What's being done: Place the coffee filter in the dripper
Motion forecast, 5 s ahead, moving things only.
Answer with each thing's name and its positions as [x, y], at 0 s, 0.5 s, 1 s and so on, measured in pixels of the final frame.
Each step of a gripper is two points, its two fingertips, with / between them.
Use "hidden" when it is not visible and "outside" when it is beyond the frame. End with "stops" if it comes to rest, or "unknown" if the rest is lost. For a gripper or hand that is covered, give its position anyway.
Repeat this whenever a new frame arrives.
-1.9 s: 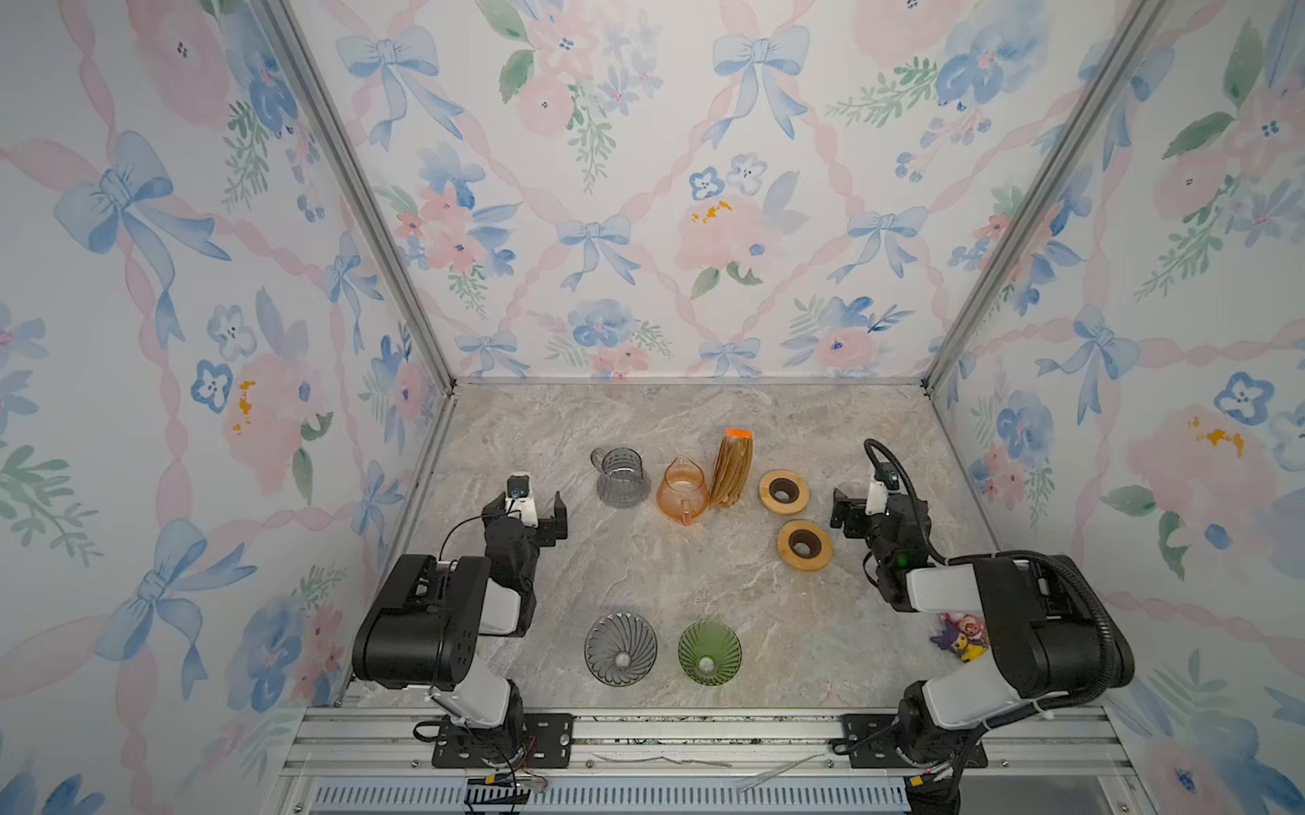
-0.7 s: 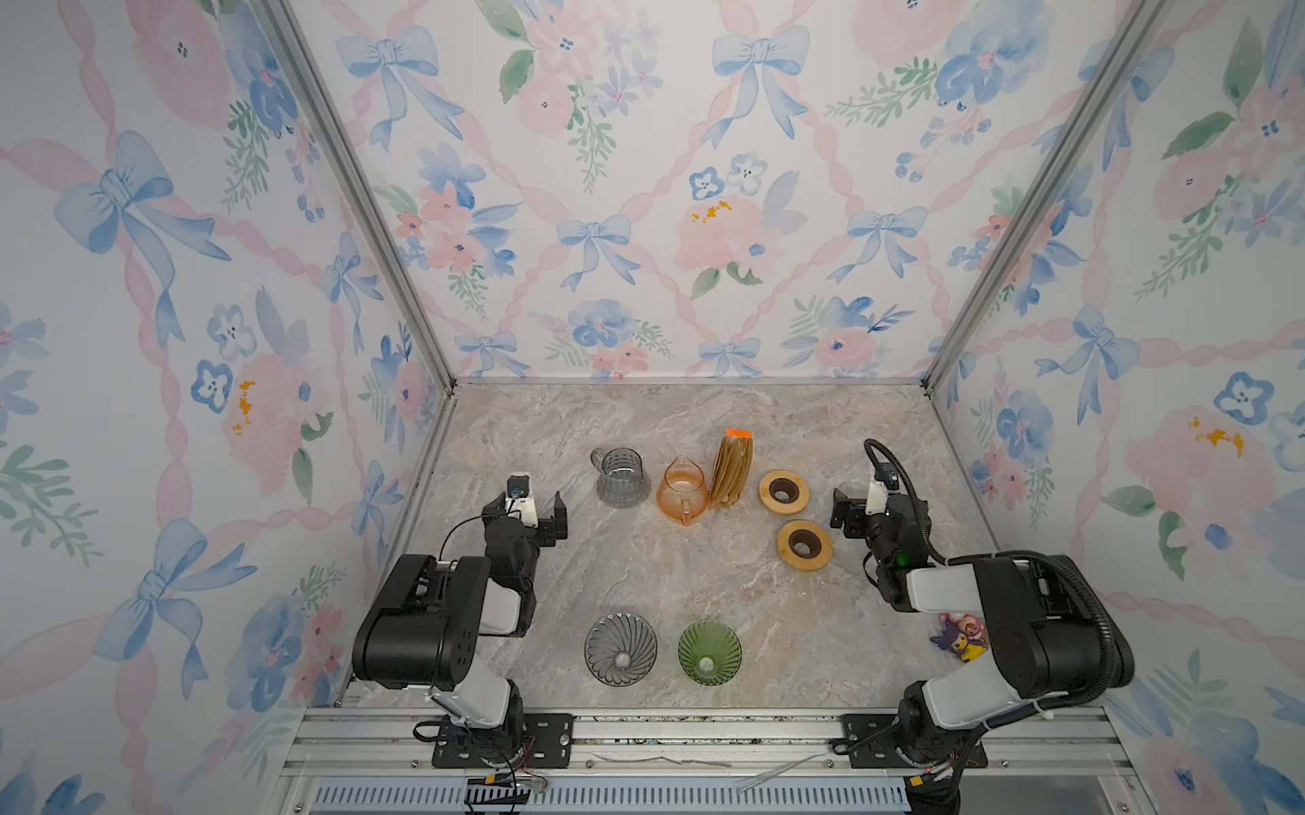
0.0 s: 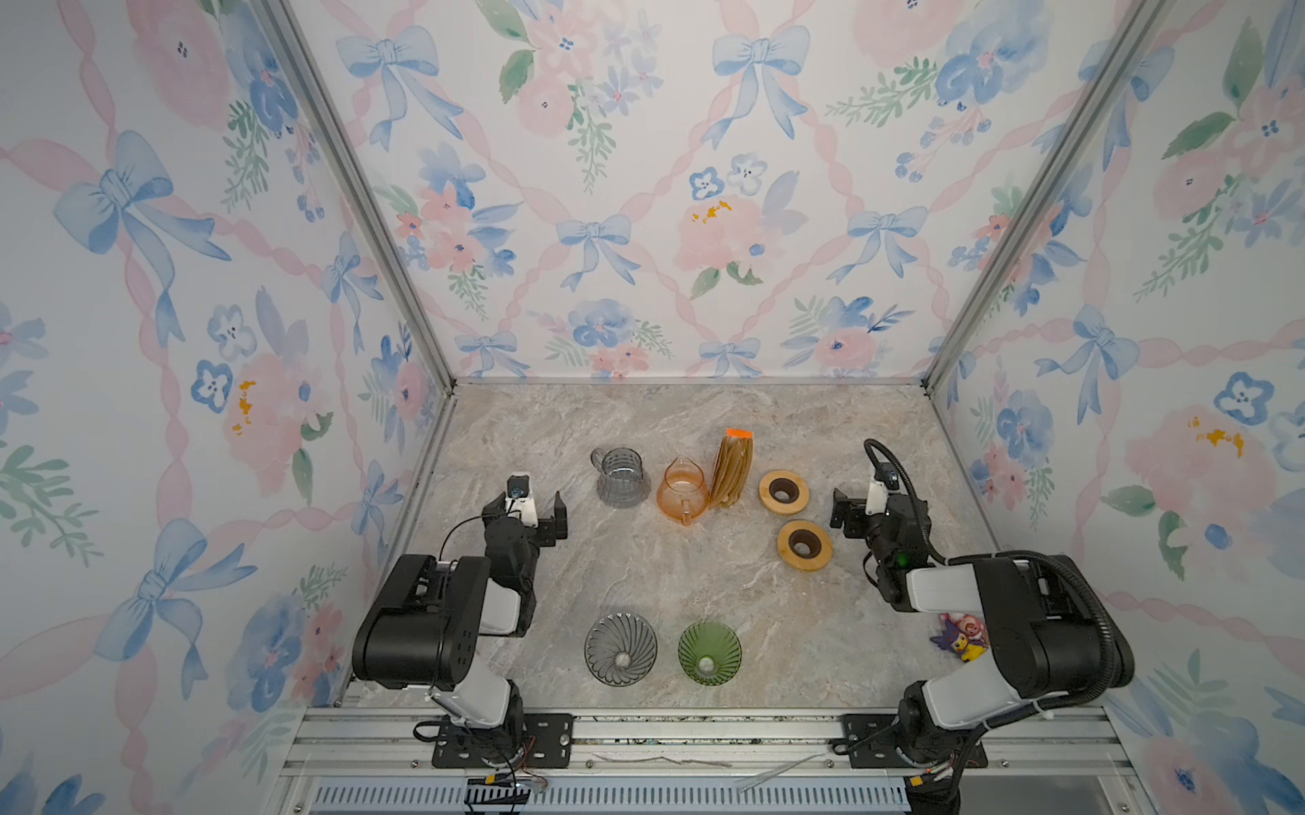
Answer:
robot's left gripper: [508, 494]/[559, 495] [509, 491]/[560, 493] [518, 474]/[571, 477] [561, 452]/[615, 454] [580, 466]/[632, 476] [591, 484]/[639, 501] [583, 481]/[633, 499] [574, 486]/[625, 507] stops
robot's right gripper: [837, 492]/[885, 493] [840, 489]/[889, 491] [856, 476]/[907, 482] [836, 453]/[888, 461] [775, 476]/[825, 474] [720, 495]/[758, 488] [692, 517]/[723, 512] [679, 515]/[704, 513] [676, 509]/[696, 508] stops

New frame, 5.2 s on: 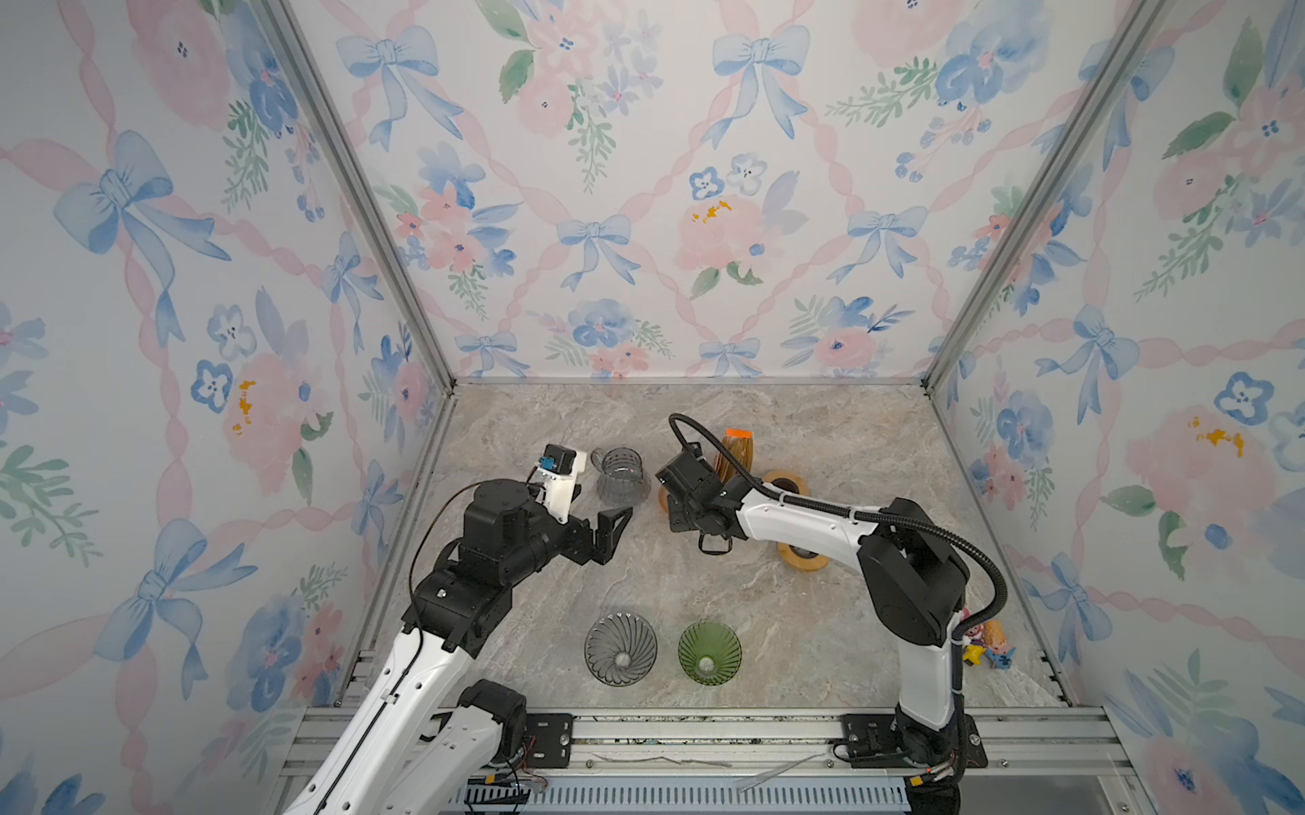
orange glass carafe: [683, 491] [684, 500] [696, 517] [724, 541] [739, 556] [745, 563] stops
robot's left gripper: [581, 489]/[630, 511] [581, 489]/[630, 511] [584, 488]/[632, 510] [600, 480]/[647, 501] [604, 481]/[650, 502] [604, 481]/[650, 503] [603, 482]/[649, 503] [596, 486]/[644, 500] [606, 510]/[657, 516] [626, 511]/[674, 526] [642, 508]/[683, 531]
robot's right gripper: [684, 508]/[691, 507] [687, 517]/[694, 516] [699, 536]/[706, 534] [733, 560]/[740, 558] [750, 579]/[757, 577] [753, 588]/[761, 586] [751, 588]/[768, 586] [744, 570]/[795, 566] [799, 542]/[844, 554] [823, 545]/[858, 571] [826, 545]/[851, 570]

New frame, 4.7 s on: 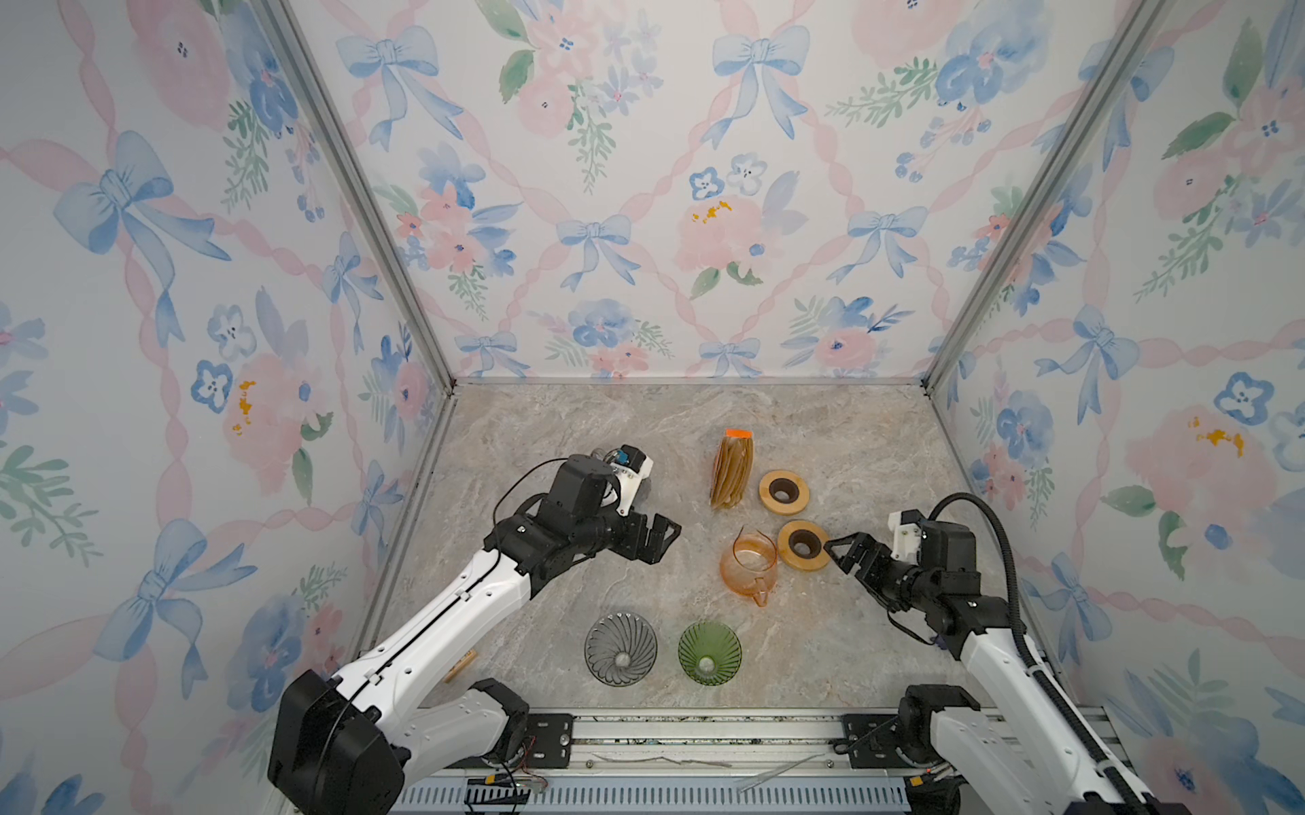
robot's left gripper: [634, 511]/[679, 530] [648, 515]/[687, 540] [658, 520]/[693, 548] [663, 523]/[695, 552] stops
robot's right gripper: [826, 546]/[856, 573] [824, 547]/[848, 572] [821, 550]/[839, 570] [818, 550]/[834, 568] [816, 544]/[829, 559] [813, 545]/[823, 556] [810, 536]/[816, 542] [823, 533]/[828, 536] [842, 532]/[847, 535] [841, 522]/[845, 524] [799, 521]/[801, 524]

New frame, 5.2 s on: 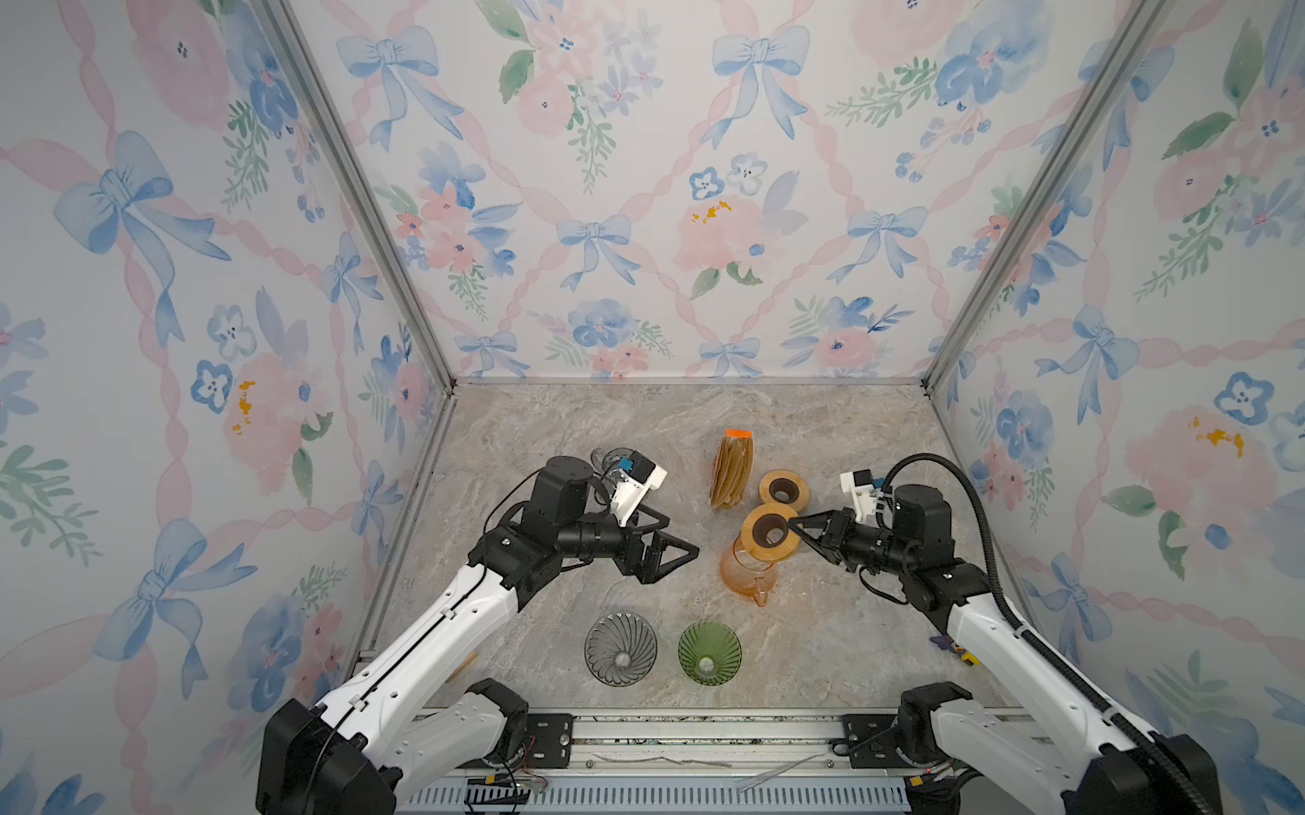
robot's right gripper: [789, 523]/[791, 526] [778, 525]/[780, 528] [776, 530]/[778, 533] [776, 534]/[778, 538] [780, 542]/[785, 549] [788, 547]/[797, 556] [782, 545]/[810, 554] [770, 541]/[803, 545] [769, 545]/[798, 548] stops

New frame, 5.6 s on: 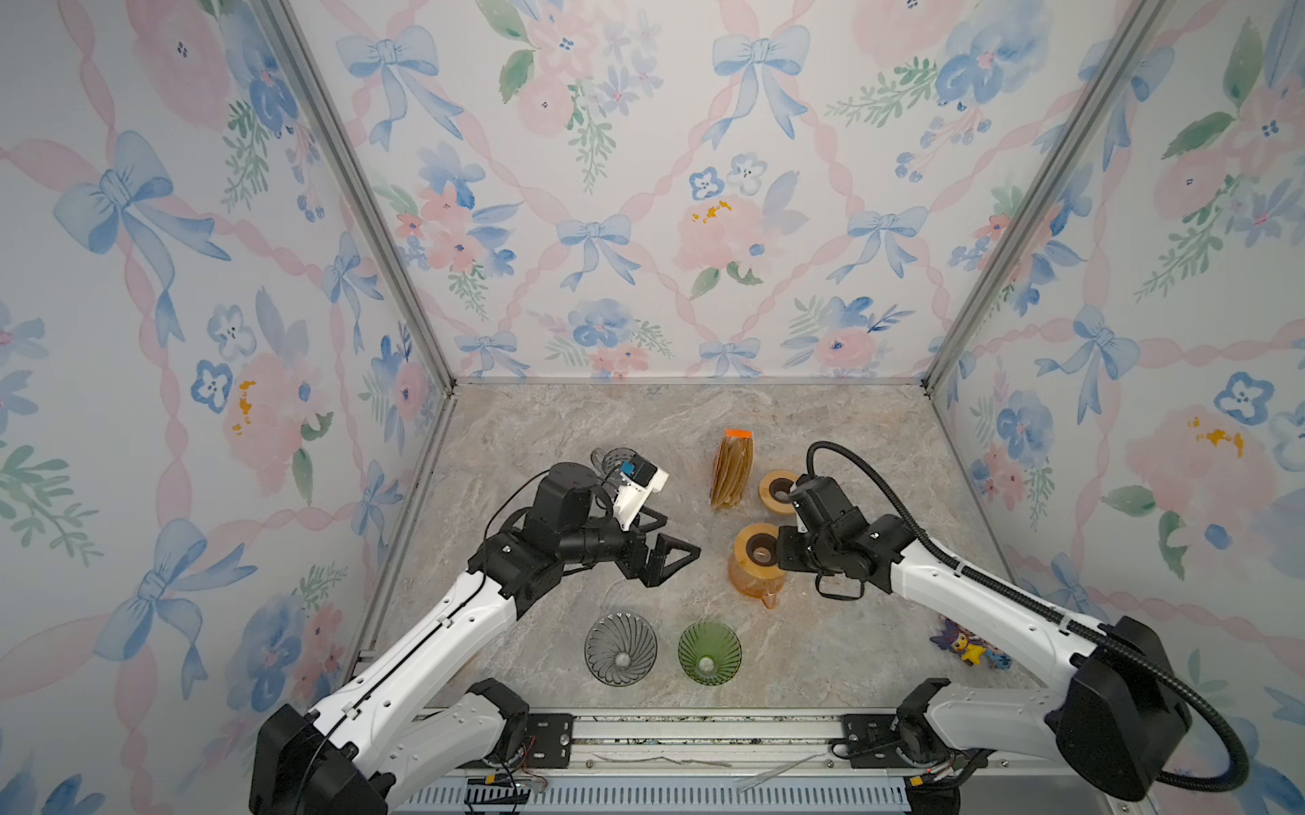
green ribbed dripper: [710, 652] [710, 652] [710, 652] [710, 652] [710, 652] [710, 652] [710, 652] [710, 652] [726, 626] [742, 599] [759, 573]
robot's right gripper: [774, 550]/[791, 551] [774, 549]/[793, 550] [774, 547]/[796, 548] [769, 557]/[791, 555] [750, 613]/[769, 609] [726, 638]/[745, 634] [718, 643]/[733, 639] [719, 645]/[728, 643] [722, 643]/[726, 642] [740, 613]/[744, 613] [772, 572]/[776, 572]

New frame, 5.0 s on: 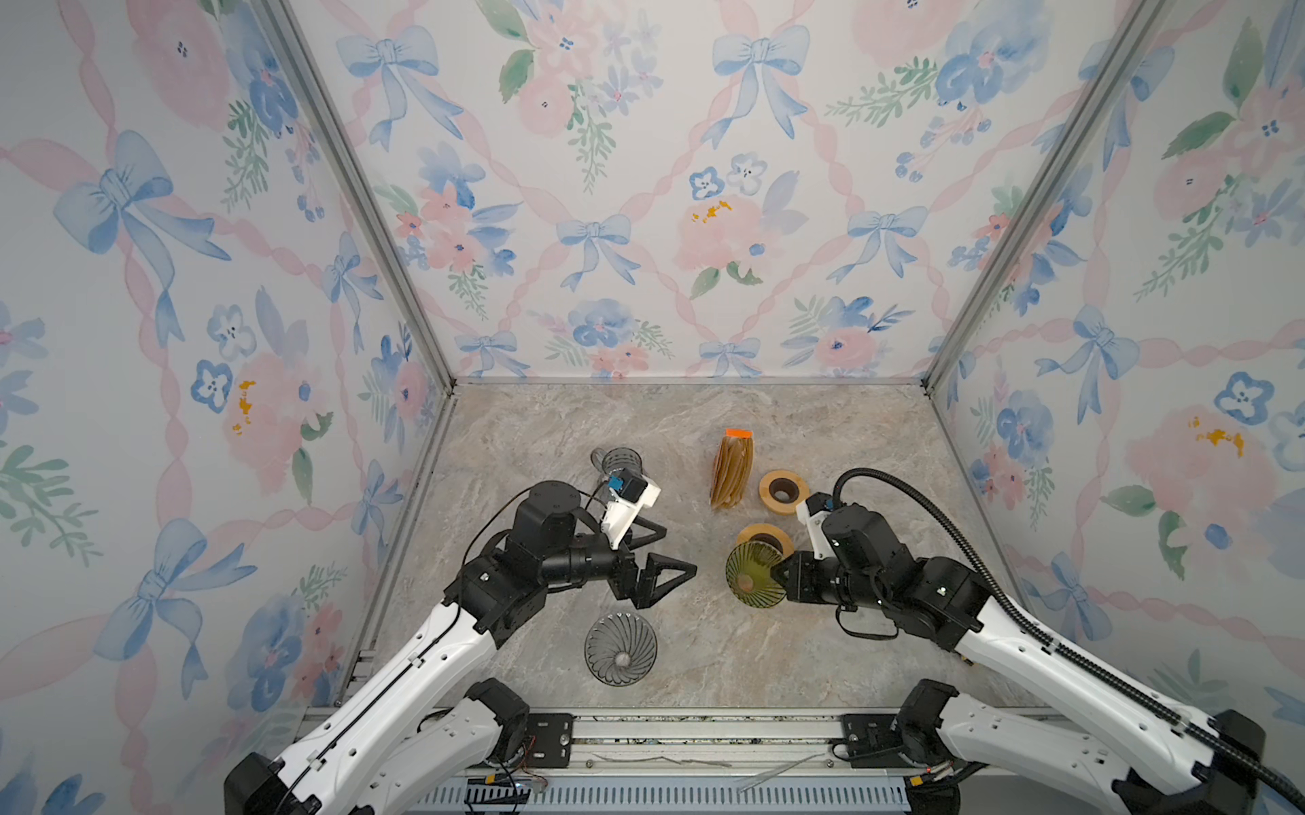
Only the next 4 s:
green ribbed dripper: [759, 573] [764, 553] [770, 534] stops
robot's left gripper: [666, 533]/[694, 570] [666, 533]/[694, 570] [666, 533]/[694, 570] [665, 533]/[694, 570] [665, 533]/[693, 569] [665, 533]/[694, 569] [665, 533]/[693, 569] [665, 528]/[695, 563] [678, 491]/[711, 524]
robot's right gripper: [772, 572]/[776, 572] [791, 534]/[795, 535] [790, 532]/[794, 534] [789, 529]/[793, 530] [789, 537]/[793, 539] [786, 536]/[790, 538] [784, 535]/[792, 537] [791, 524]/[804, 527] [781, 473]/[793, 475]

